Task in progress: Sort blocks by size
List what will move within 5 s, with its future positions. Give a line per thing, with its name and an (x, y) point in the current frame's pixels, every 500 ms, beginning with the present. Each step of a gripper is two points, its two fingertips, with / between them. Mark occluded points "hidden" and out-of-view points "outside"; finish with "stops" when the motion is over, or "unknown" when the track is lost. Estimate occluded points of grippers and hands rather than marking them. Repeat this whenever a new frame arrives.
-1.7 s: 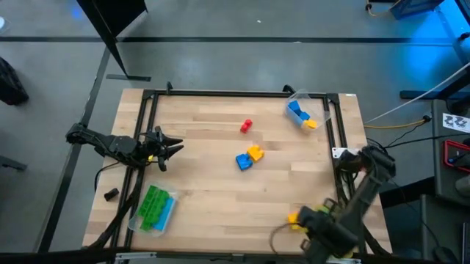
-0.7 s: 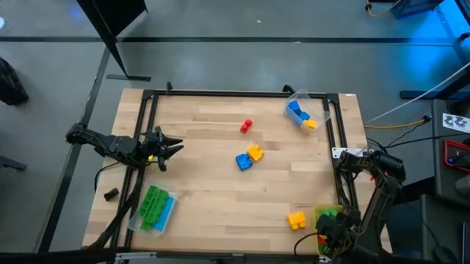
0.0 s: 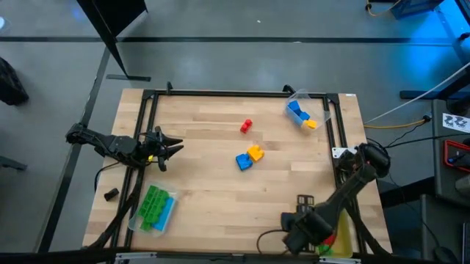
yellow square block: hidden hidden hidden hidden hidden hidden hidden (283, 166) (286, 157) (291, 140) (292, 142)
robot's right gripper: (302, 230)/(303, 217) (296, 225)/(294, 210) (298, 225)/(296, 210) (298, 226)/(296, 212) (298, 223)/(297, 215) (293, 224)/(292, 215) (280, 206)/(282, 197) (281, 184)/(282, 175) (291, 160)/(292, 152) (297, 142)/(298, 136) (293, 145)/(294, 138)

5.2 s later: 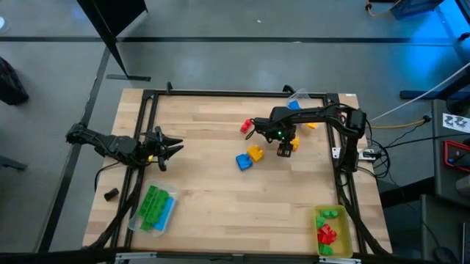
robot's right gripper: (290, 147)/(292, 137) (283, 148)/(286, 136) (293, 148)/(294, 136) (295, 143)/(287, 132) (288, 143)/(278, 134) (291, 143)/(281, 134) (286, 141)/(278, 134) (285, 136)/(282, 132) (284, 135)/(283, 133) (279, 135)/(279, 128) (272, 125)/(276, 119)

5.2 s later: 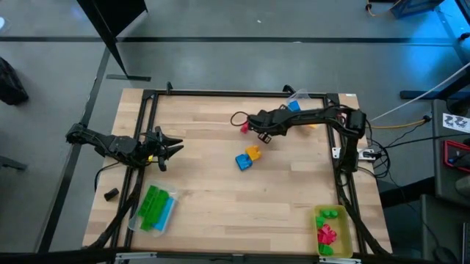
robot's right gripper: (273, 124)/(277, 119) (280, 127)/(285, 122) (287, 128)/(291, 123) (288, 126)/(292, 120) (293, 127)/(296, 123) (294, 123)/(295, 122) (295, 111)/(295, 110) (305, 103)/(306, 101) (305, 108)/(309, 102) (299, 105)/(304, 100) (300, 105)/(304, 100)

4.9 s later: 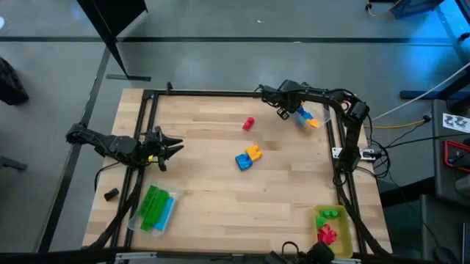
small red block: (248, 124) (248, 124) (248, 124) (248, 124) hidden hidden (248, 124) (250, 126) (254, 132) (258, 139) (258, 139)
robot's right gripper: (298, 103)/(303, 99) (303, 110)/(307, 105) (309, 107)/(313, 102) (274, 129)/(278, 123) (243, 133)/(243, 126) (241, 118)/(245, 113) (245, 113)/(251, 110) (248, 116)/(254, 113) (250, 127)/(256, 124) (254, 130)/(260, 126) (259, 133)/(260, 126)

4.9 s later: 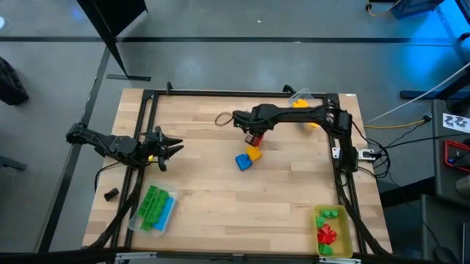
small red block: (258, 139) hidden hidden hidden hidden hidden hidden hidden hidden hidden (274, 152)
robot's right gripper: (258, 130)/(261, 124) (261, 139)/(257, 133) (260, 141)/(256, 136) (260, 142)/(256, 137) (260, 144)/(256, 139) (265, 147)/(264, 142) (268, 147)/(267, 141) (271, 149)/(270, 146) (271, 154)/(270, 147) (267, 154)/(266, 143) (274, 157)/(273, 151)

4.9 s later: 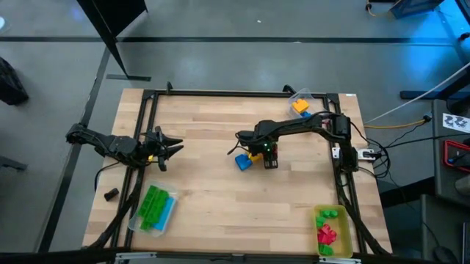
small red block: (271, 149) (286, 167) (304, 195) hidden hidden hidden hidden hidden (324, 224) stops
robot's right gripper: (271, 157)/(271, 151) (285, 167)/(285, 161) (303, 199)/(302, 191) (329, 223)/(329, 215) (333, 224)/(334, 217) (330, 222)/(331, 215) (333, 229)/(336, 216) (289, 204)/(294, 191) (245, 168)/(253, 159) (245, 151)/(254, 145) (245, 154)/(254, 148)

